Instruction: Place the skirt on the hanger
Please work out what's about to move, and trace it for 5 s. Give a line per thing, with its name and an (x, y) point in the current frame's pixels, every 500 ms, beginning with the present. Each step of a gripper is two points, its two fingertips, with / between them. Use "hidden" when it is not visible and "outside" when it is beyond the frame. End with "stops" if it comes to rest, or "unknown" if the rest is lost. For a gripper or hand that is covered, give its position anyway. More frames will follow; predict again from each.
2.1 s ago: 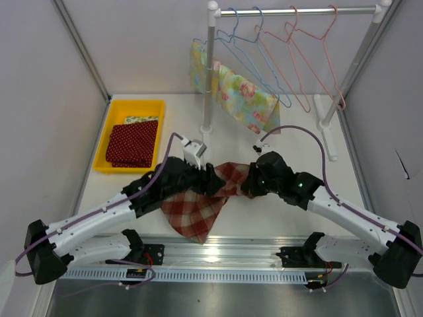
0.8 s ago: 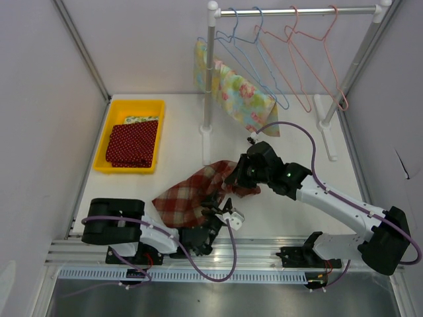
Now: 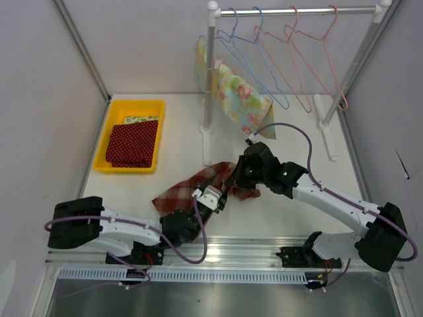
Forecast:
red plaid skirt: (202, 195) (200, 192) (200, 193) (199, 194) (199, 194) (199, 194) (199, 194) (214, 186) (230, 177) (239, 170) (229, 184)
robot's left gripper: (218, 176)/(231, 184) (217, 182)/(231, 194) (214, 177)/(228, 186) (220, 179)/(221, 180) (215, 175)/(215, 175) (214, 176)/(214, 176) (214, 177)/(214, 177) (208, 175)/(208, 175) (191, 148)/(191, 148) (176, 147)/(176, 147) (161, 146)/(161, 146)
robot's right gripper: (227, 183)/(227, 183) (224, 173)/(224, 173) (220, 177)/(220, 177) (219, 176)/(219, 176) (226, 170)/(241, 175) (251, 199)/(264, 205) (245, 193)/(256, 201) (257, 190)/(257, 190) (287, 153)/(287, 153) (310, 141)/(310, 141) (315, 147)/(315, 147)

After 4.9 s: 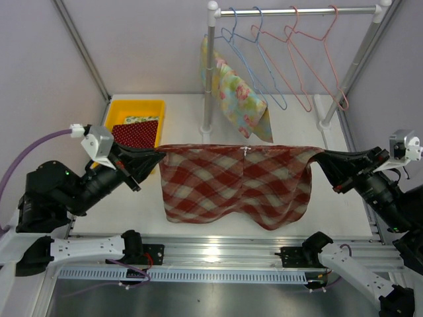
red plaid skirt: (237, 184) (210, 186) (212, 185) (211, 183) (206, 181) (204, 185) (205, 200) (205, 201) (206, 201) (214, 198) (235, 194)
robot's left gripper: (164, 150)/(164, 150) (166, 135)/(166, 135) (178, 139)/(178, 139) (181, 132)/(181, 132) (178, 122)/(178, 122) (174, 132)/(174, 132) (163, 181)/(169, 179) (154, 178)/(164, 173) (159, 175)/(168, 172) (163, 169)/(171, 167) (170, 164)/(180, 163)
robot's right gripper: (316, 148)/(316, 148) (277, 145)/(277, 145) (273, 146)/(273, 146) (276, 143)/(276, 143) (268, 151)/(268, 151) (264, 156)/(264, 156) (250, 209)/(259, 210) (251, 203)/(267, 209) (251, 200)/(261, 206) (270, 193)/(270, 193) (280, 173)/(291, 179)

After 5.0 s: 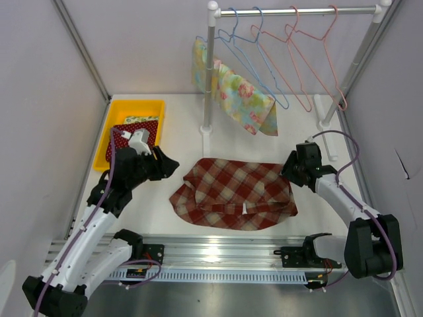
blue wire hanger: (257, 60) (256, 59) (256, 59) (256, 59) (256, 59) (256, 59) (261, 58) (276, 68) (303, 105) (266, 178) (233, 210)
blue wire hanger: (236, 56) (236, 56) (236, 56) (236, 56) (236, 56) (234, 57) (232, 59) (230, 58) (227, 57) stops
robot's left gripper: (169, 165)/(178, 163) (178, 157)/(187, 157) (178, 157)/(188, 157) (178, 157)/(188, 157) (179, 157)/(188, 158) (179, 157)/(188, 158) (179, 157)/(188, 158) (179, 157)/(188, 158) (179, 153)/(189, 155) (163, 148)/(174, 149) (169, 166)/(179, 167)
robot's right gripper: (281, 173)/(290, 178) (285, 145)/(297, 149) (273, 67)/(286, 67) (262, 39)/(276, 37) (246, 40)/(257, 38) (257, 35)/(258, 35) (261, 32)/(262, 32) (274, 34)/(274, 34) (317, 78)/(318, 78) (266, 150)/(266, 150) (228, 191)/(228, 191)

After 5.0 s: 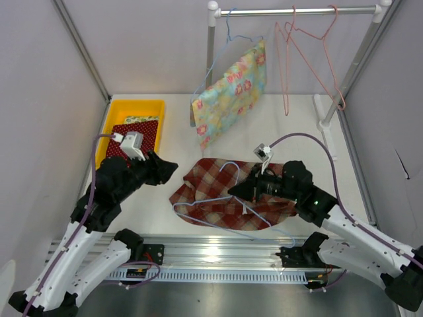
red plaid skirt: (235, 194) (235, 194) (235, 194) (235, 194) (235, 194) (235, 194) (235, 194) (220, 200) stops
blue wire hanger: (233, 210) (233, 214) (238, 209) (238, 213) (238, 213) (238, 213) (238, 208) (237, 199) (241, 192) (243, 186) (243, 184)
robot's left gripper: (168, 164)/(177, 164) (185, 192)/(193, 193) (191, 202)/(201, 204) (191, 205)/(203, 208) (193, 205)/(205, 208) (195, 205)/(202, 207) (198, 196)/(198, 196) (178, 184)/(178, 184) (169, 184)/(169, 184) (175, 190)/(181, 190) (219, 192)/(224, 194)
robot's right gripper: (229, 190)/(229, 190) (231, 194)/(231, 193) (237, 184)/(238, 184) (236, 190)/(236, 190) (236, 190)/(236, 190) (237, 189)/(237, 189) (238, 186)/(239, 185) (241, 179)/(241, 178) (245, 174)/(245, 174) (243, 167)/(244, 167) (242, 165)/(243, 165)

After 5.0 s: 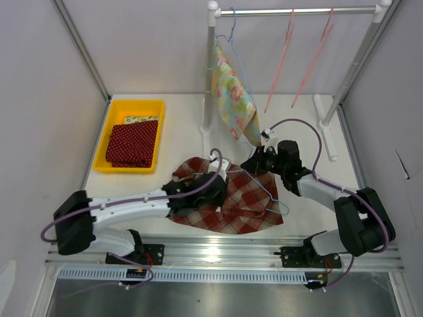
red plaid skirt: (221, 197) (222, 196) (222, 193) (222, 189) (221, 186) (221, 185) (221, 186) (222, 194) (228, 203) (234, 200) (244, 195)
blue wire hanger: (243, 184) (241, 182) (239, 179) (239, 176) (239, 176) (239, 175) (239, 175) (238, 176) (239, 176) (245, 171) (251, 160)
robot's left gripper: (222, 192)/(227, 194) (257, 197)/(258, 197) (263, 215)/(263, 215) (258, 217)/(267, 223) (262, 204)/(274, 213) (255, 199)/(264, 208) (261, 207)/(261, 207) (261, 224)/(261, 224) (264, 243)/(264, 243) (254, 235)/(262, 244) (215, 174)/(230, 179)
robot's right gripper: (242, 165)/(243, 165) (241, 164)/(241, 163) (240, 159)/(240, 159) (239, 157)/(240, 157) (239, 157)/(240, 157) (239, 156)/(239, 156) (239, 156)/(239, 156) (238, 156)/(239, 156) (238, 158)/(238, 158) (246, 151)/(246, 151) (252, 139)/(252, 139)

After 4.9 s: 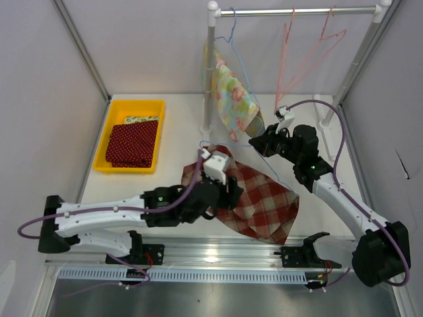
red plaid skirt: (243, 196) (250, 187) (256, 188) (257, 187) (262, 190) (278, 198) (280, 184) (272, 164) (275, 147) (256, 120) (264, 94)
blue wire hanger: (251, 161) (253, 156) (256, 157) (259, 156) (269, 158) (291, 165) (293, 150) (288, 133) (284, 120) (271, 91) (273, 65)
floral skirt: (233, 92) (234, 96) (231, 91) (230, 91) (232, 88) (229, 88) (231, 89) (228, 89) (231, 93) (224, 84) (233, 93)
blue wire hanger: (233, 60) (233, 63) (230, 58) (230, 57) (230, 56) (230, 55) (231, 57) (229, 56) (230, 59) (227, 53) (231, 59)
robot's left gripper: (228, 183)/(243, 189) (183, 157)/(198, 156) (194, 148)/(208, 150) (207, 158)/(209, 158) (207, 157)/(207, 157) (199, 156)/(204, 158) (193, 155)/(198, 157) (192, 157)/(197, 159) (191, 158)/(196, 159) (190, 159)/(195, 161) (192, 161)/(197, 163)
robot's right gripper: (251, 140)/(251, 140) (253, 125)/(253, 125) (257, 137)/(258, 136) (261, 134)/(261, 133) (272, 134)/(272, 134) (291, 136)/(292, 136) (300, 124)/(300, 124) (286, 104)/(286, 104) (294, 95)/(295, 95) (275, 65)/(276, 65) (279, 40)/(279, 40)

